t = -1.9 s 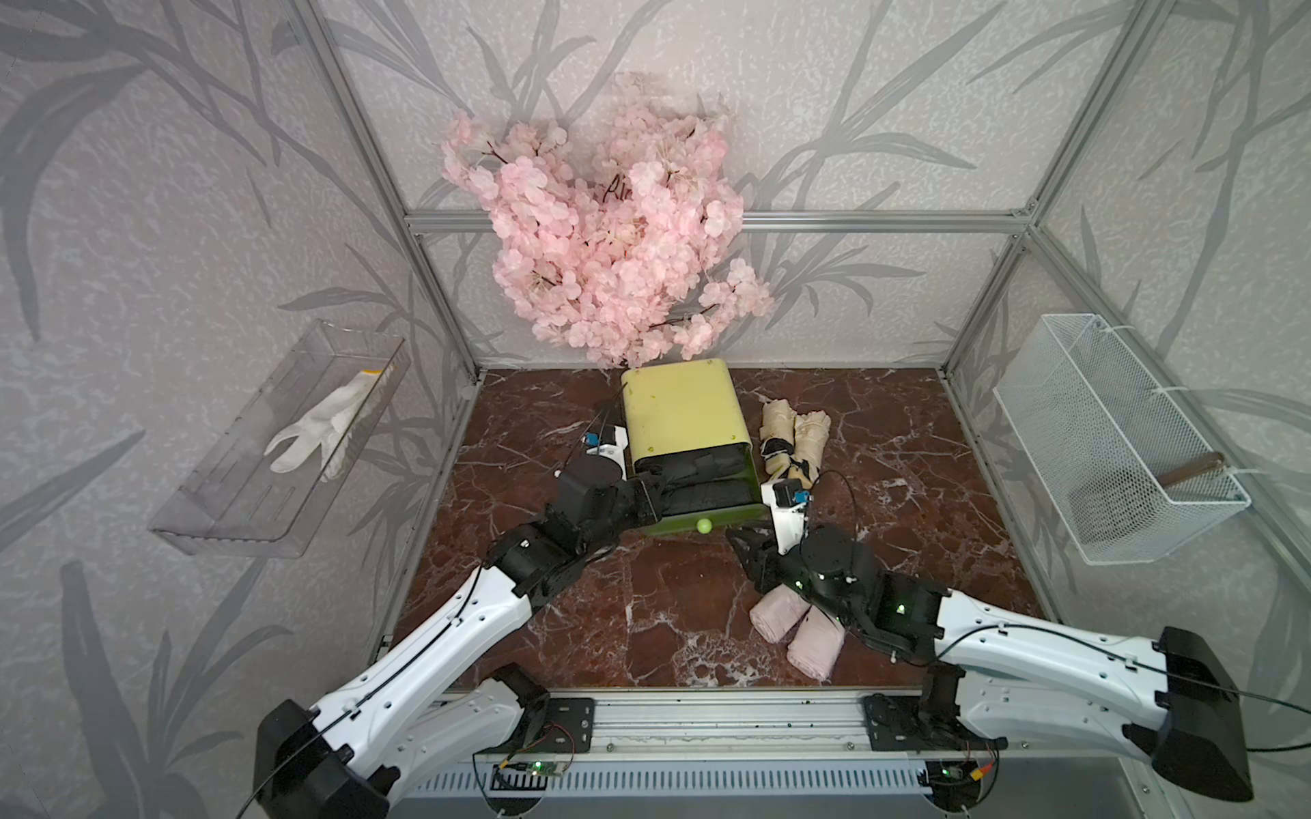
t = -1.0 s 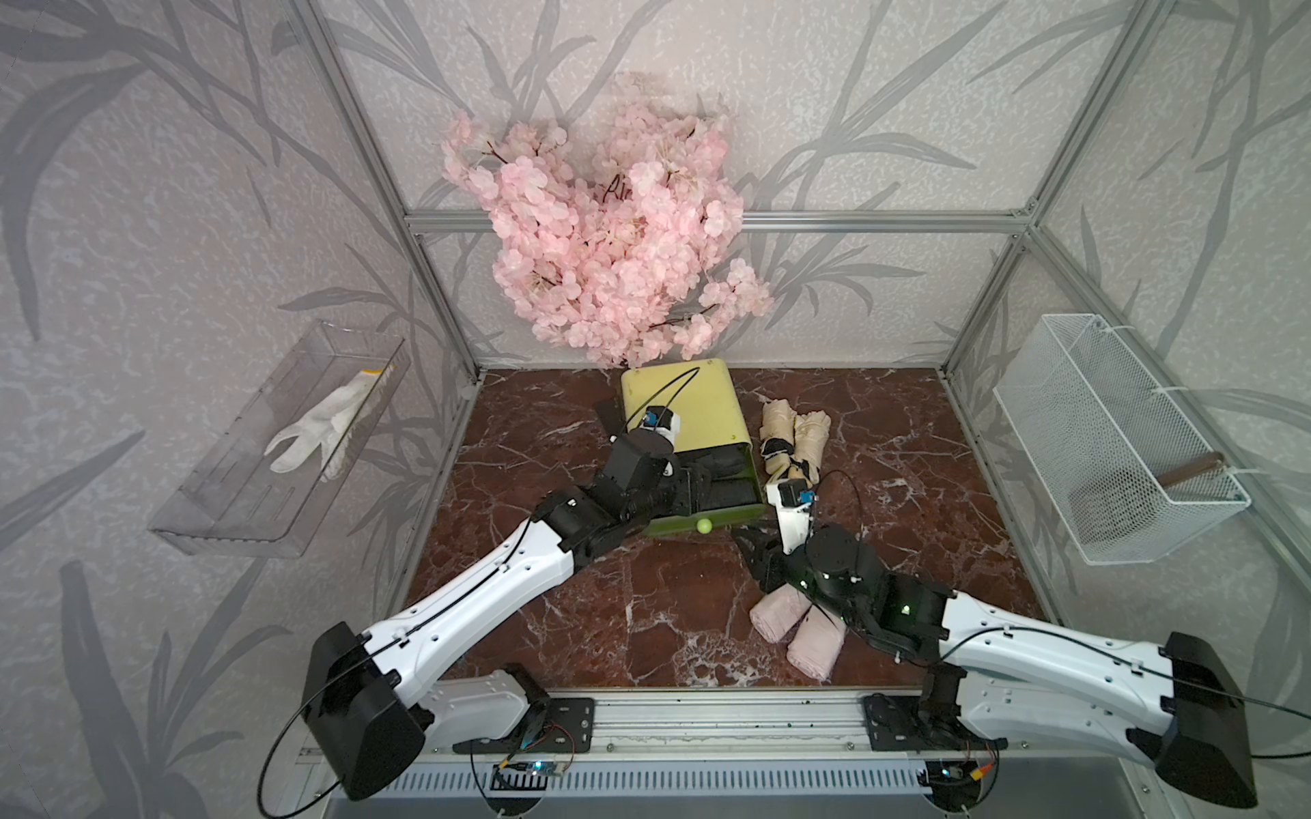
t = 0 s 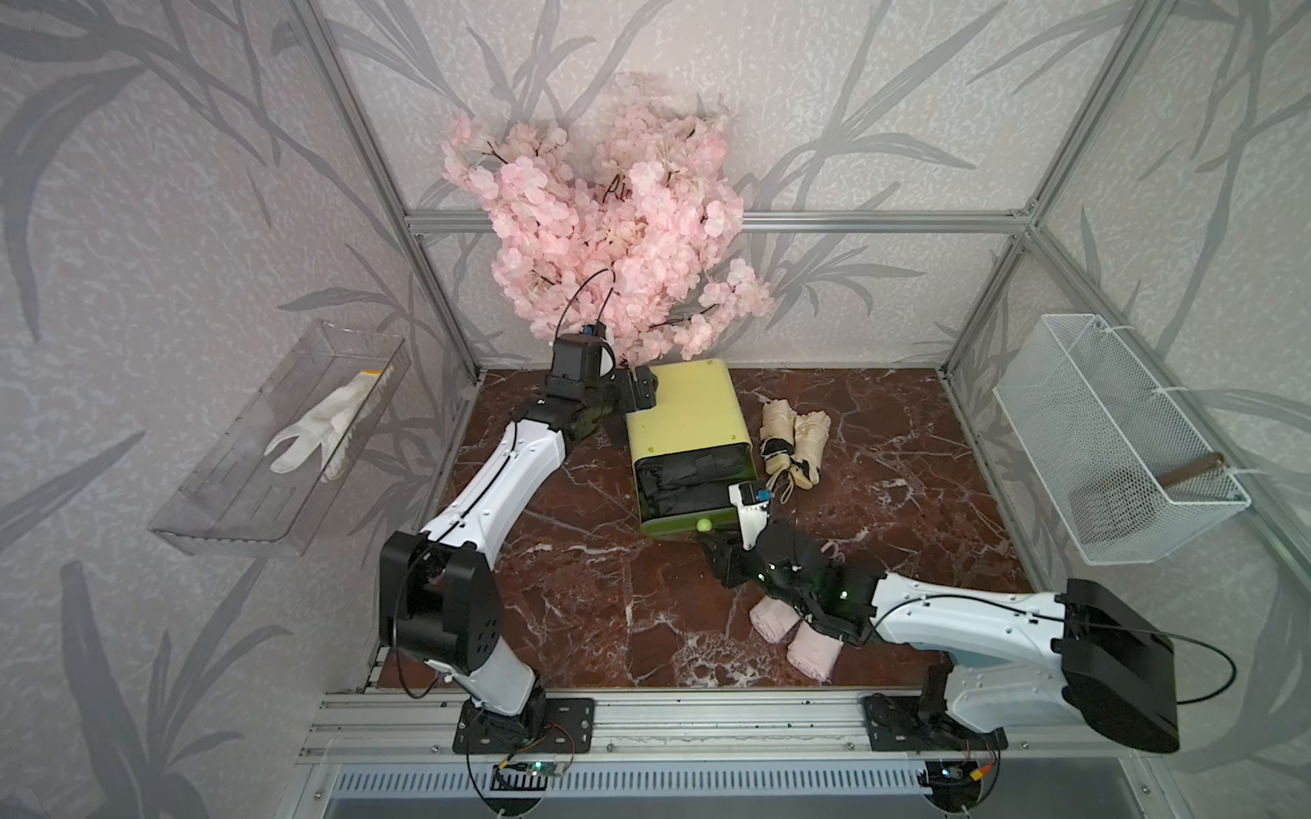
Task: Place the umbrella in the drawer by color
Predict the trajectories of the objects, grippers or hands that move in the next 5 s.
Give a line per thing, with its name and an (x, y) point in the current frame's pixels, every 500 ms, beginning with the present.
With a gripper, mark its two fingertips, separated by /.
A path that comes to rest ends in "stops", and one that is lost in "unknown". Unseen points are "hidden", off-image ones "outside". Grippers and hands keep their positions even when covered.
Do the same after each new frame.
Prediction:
green top drawer with knob: (696, 489) (696, 483) (692, 463) (688, 439) (686, 426) (688, 426) (690, 426) (695, 430) (698, 437) stops
robot's left gripper: (609, 388)/(657, 380) (621, 398)/(665, 391) (625, 403)/(668, 395) (625, 405)/(669, 398) (627, 407)/(672, 401) (627, 415)/(674, 408) (629, 422)/(675, 414) (639, 432)/(687, 424) (635, 448)/(685, 441) (631, 439)/(683, 433) (609, 399)/(657, 391)
robot's right gripper: (698, 534)/(717, 528) (695, 524)/(712, 519) (691, 500)/(708, 495) (687, 476)/(704, 472) (684, 459)/(703, 456) (742, 438)/(775, 434) (716, 403)/(747, 405) (713, 407)/(743, 411) (713, 430)/(745, 433) (724, 434)/(761, 430) (762, 475)/(801, 465)

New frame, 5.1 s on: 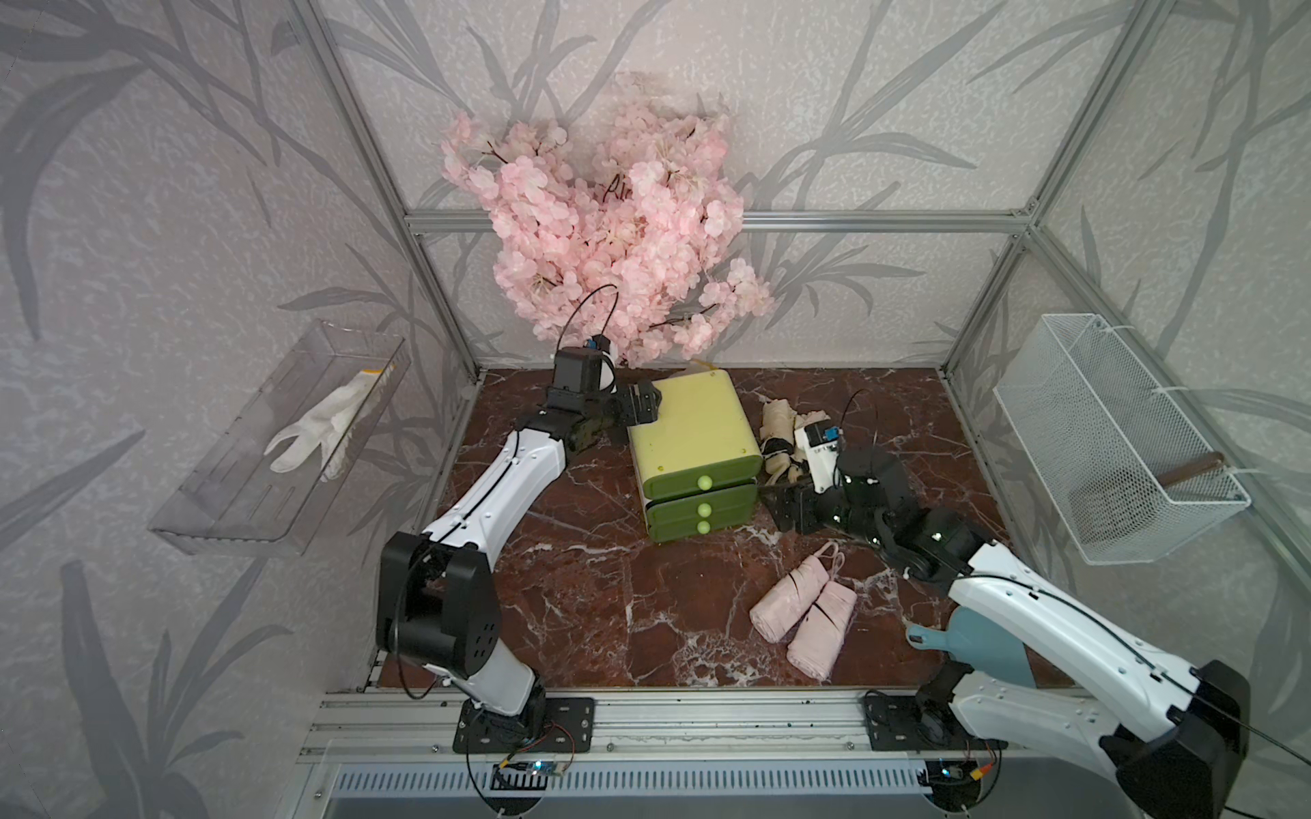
green middle drawer with knob: (694, 469) (694, 469) (694, 469) (694, 469) (694, 469) (694, 467) (696, 477) (699, 502) (703, 521) stops
robot's right gripper: (758, 493)/(796, 481) (721, 518)/(755, 504) (697, 513)/(725, 508) (698, 509)/(720, 507) (696, 509)/(715, 510) (696, 506)/(707, 506) (698, 515)/(709, 515) (703, 539)/(715, 537) (707, 558)/(720, 554) (708, 564)/(722, 560) (707, 570)/(719, 565)

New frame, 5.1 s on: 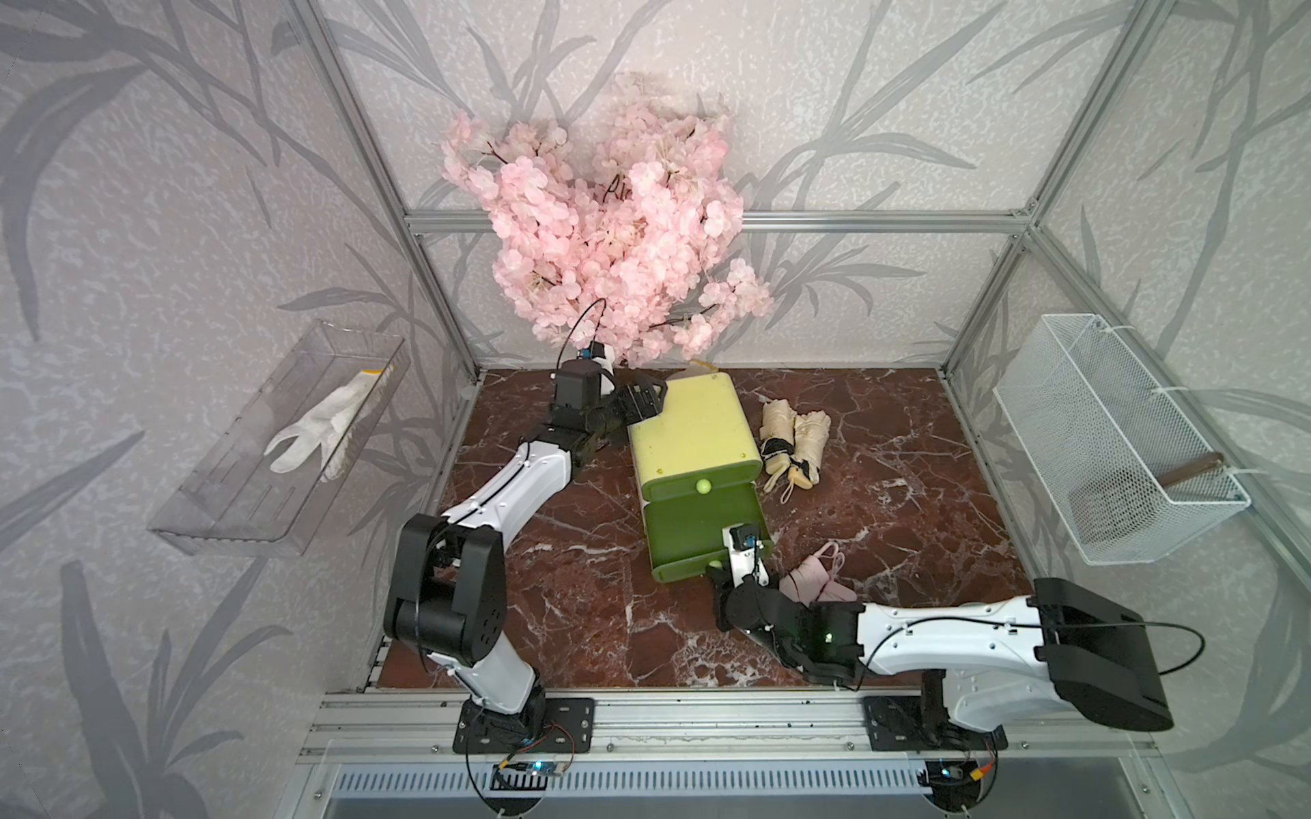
beige folded umbrella: (809, 448) (809, 448) (809, 448) (809, 448) (809, 448) (809, 448) (809, 448) (809, 448) (803, 448) (815, 452) (834, 393)
robot's left gripper: (628, 401)/(667, 388) (629, 401)/(670, 389) (628, 402)/(670, 390) (628, 403)/(671, 392) (628, 408)/(672, 397) (614, 403)/(662, 392) (611, 436)/(660, 433) (574, 496)/(626, 508) (572, 510)/(626, 519) (573, 512)/(627, 521) (577, 509)/(628, 509)
robot's right gripper: (707, 571)/(720, 567) (718, 570)/(731, 565) (721, 573)/(733, 569) (718, 585)/(730, 582) (725, 587)/(751, 580) (776, 552)/(812, 545) (820, 484)/(857, 494) (800, 428)/(832, 439) (793, 439)/(823, 450) (805, 447)/(823, 452) (820, 391)/(842, 383)

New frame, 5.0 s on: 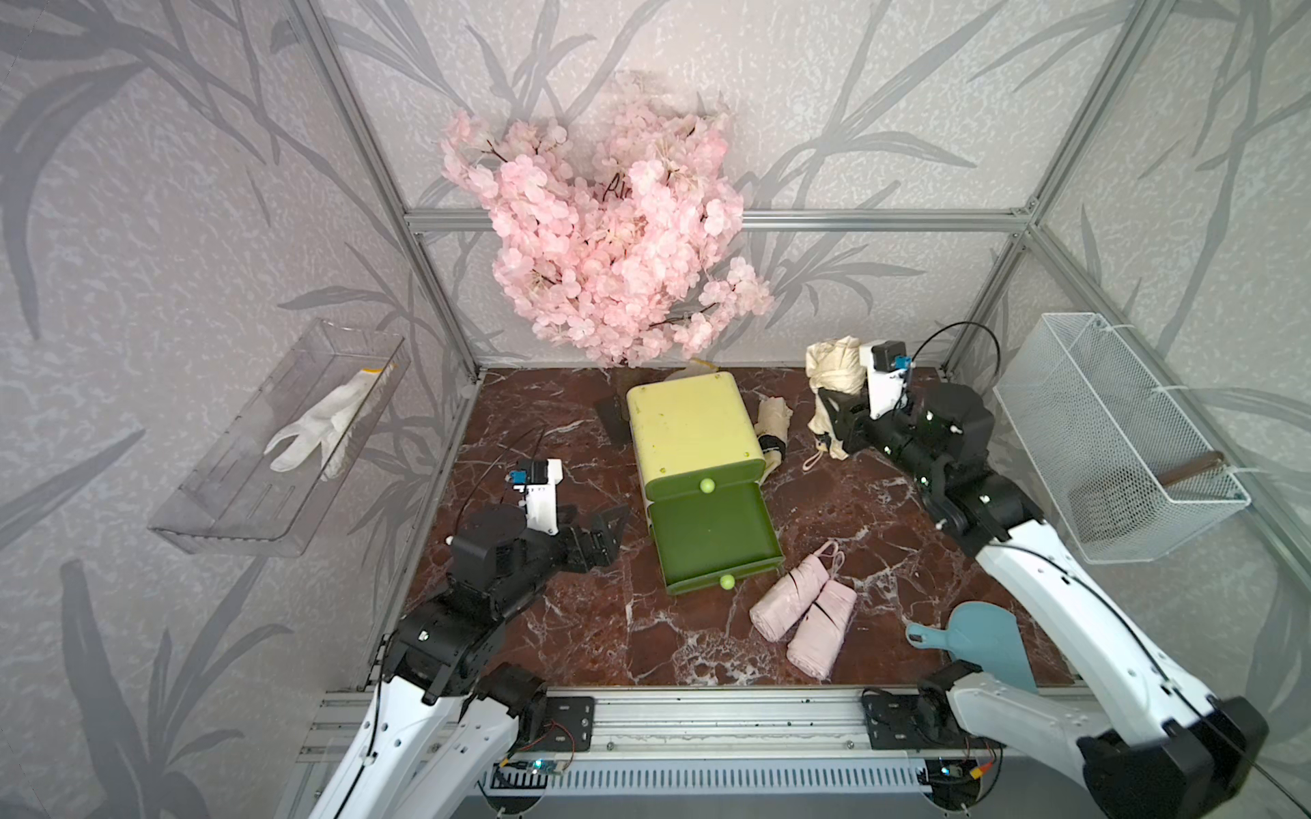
beige folded umbrella: (834, 393) (711, 485) (709, 522) (711, 538) (712, 554) stops
beige umbrella with black band: (770, 438) (770, 438) (770, 438) (770, 438) (770, 438) (770, 438) (770, 438) (773, 439) (791, 436) (808, 419) (755, 436)
robot's left gripper: (577, 509)/(628, 509) (583, 501)/(629, 491) (600, 484)/(644, 470) (613, 474)/(656, 460) stops
robot's right gripper: (821, 391)/(842, 383) (707, 501)/(713, 475) (708, 541)/(707, 509) (709, 548)/(705, 509) (703, 514)/(710, 466) (799, 395)/(845, 393) (769, 421)/(807, 433) (755, 421)/(784, 434) (784, 428)/(798, 435) (814, 393)/(834, 389) (714, 472)/(723, 448)

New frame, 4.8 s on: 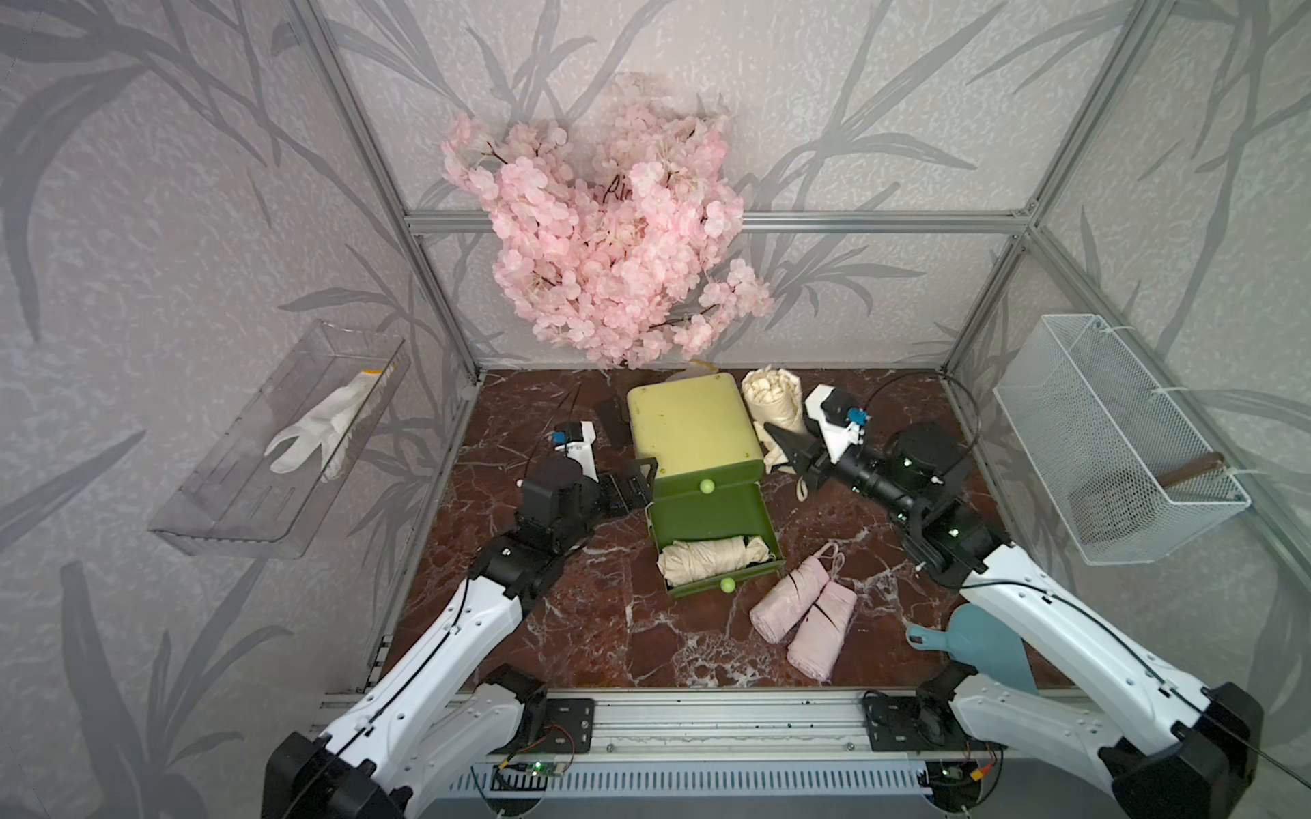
beige umbrella with black band: (774, 416) (726, 466) (701, 511) (707, 520) (707, 522) (707, 522) (707, 522) (707, 522) (707, 522) (706, 520) (701, 508)
robot's left gripper: (609, 472)/(655, 462) (607, 474)/(652, 464) (607, 474)/(653, 464) (607, 474)/(653, 464) (607, 475)/(653, 464) (613, 449)/(660, 438) (625, 430)/(669, 418) (629, 439)/(672, 428) stops
robot's right gripper: (764, 425)/(781, 407) (693, 500)/(697, 476) (698, 529)/(698, 497) (698, 545)/(692, 499) (697, 543)/(705, 489) (738, 557)/(763, 529) (738, 581)/(763, 568) (721, 602)/(745, 591) (724, 606)/(748, 596) (717, 609)/(741, 596) (704, 592)/(728, 580)

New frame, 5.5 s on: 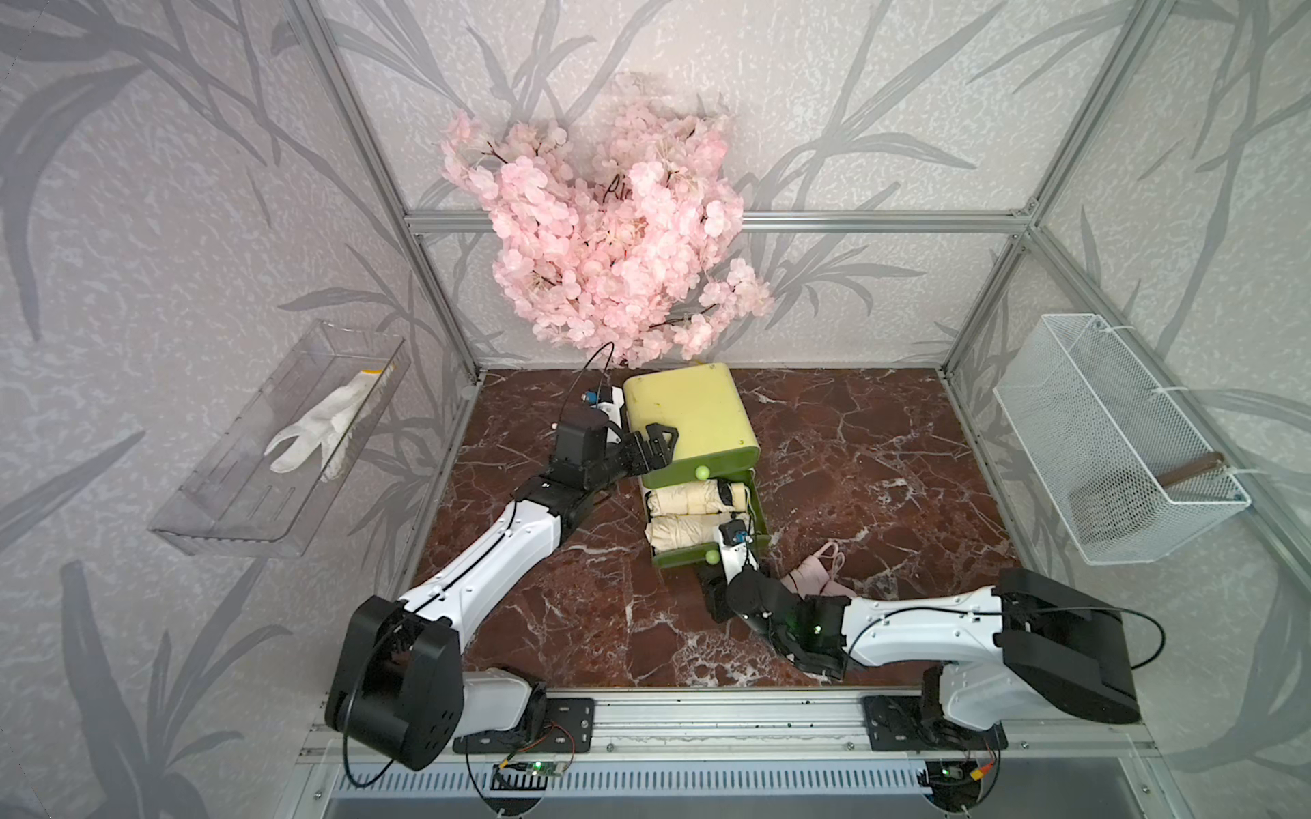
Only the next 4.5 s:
yellow-green drawer cabinet: (692, 444) (692, 444) (691, 443) (689, 439) (688, 438) (688, 438) (688, 438) (678, 440) (647, 452) (647, 452)
green top drawer with knob: (692, 436) (692, 435) (691, 434) (689, 431) (688, 430) (688, 430) (688, 430) (677, 432) (645, 444) (645, 444)
green middle drawer with knob: (703, 516) (697, 489) (692, 463) (690, 452) (690, 450) (690, 450) (689, 450) (678, 452) (649, 465) (649, 465)
robot's left gripper: (635, 444)/(677, 434) (635, 445)/(677, 434) (635, 444)/(677, 434) (633, 443)/(676, 433) (617, 439)/(663, 429) (627, 457)/(679, 461) (657, 523)/(706, 531) (667, 530)/(714, 538) (605, 522)/(651, 518) (610, 539)/(649, 544)
robot's right gripper: (695, 565)/(720, 553) (688, 519)/(714, 511) (678, 494)/(703, 487) (674, 490)/(700, 482) (705, 505)/(735, 492) (780, 441)/(822, 438) (746, 395)/(780, 400) (699, 412)/(728, 418) (677, 440)/(708, 442) (682, 440)/(713, 439)

